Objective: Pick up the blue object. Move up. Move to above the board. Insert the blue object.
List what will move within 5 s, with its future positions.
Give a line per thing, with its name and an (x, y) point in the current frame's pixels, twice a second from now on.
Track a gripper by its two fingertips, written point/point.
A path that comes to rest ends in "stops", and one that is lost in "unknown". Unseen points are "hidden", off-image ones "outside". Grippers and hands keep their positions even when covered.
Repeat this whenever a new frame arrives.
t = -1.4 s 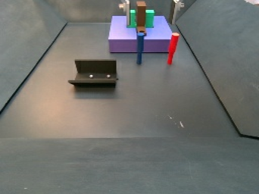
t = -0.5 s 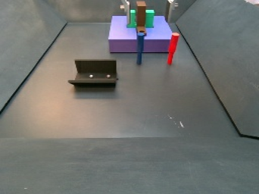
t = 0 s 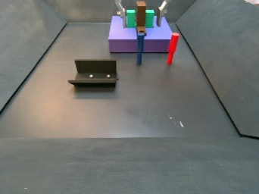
blue peg: (140, 48) (140, 48) (140, 48) (140, 48) (140, 49) (140, 48) (140, 45) (141, 24) (143, 5) hidden hidden
gripper: (124, 26)/(156, 25) (124, 33)/(153, 32) (124, 42)/(150, 40) (130, 45)/(146, 44) (133, 46)/(145, 45) (134, 45)/(145, 44) (133, 42)/(144, 42) (134, 28)/(146, 27) outside outside outside

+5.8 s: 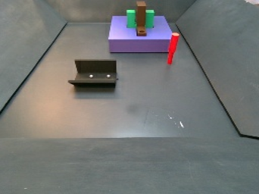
blue peg: hidden hidden (140, 2) (140, 3) (140, 4) (139, 4) (139, 4) (139, 6) (138, 9) stops
gripper: outside outside outside outside outside outside outside (133, 4)/(142, 5) (133, 7)/(141, 8) stops

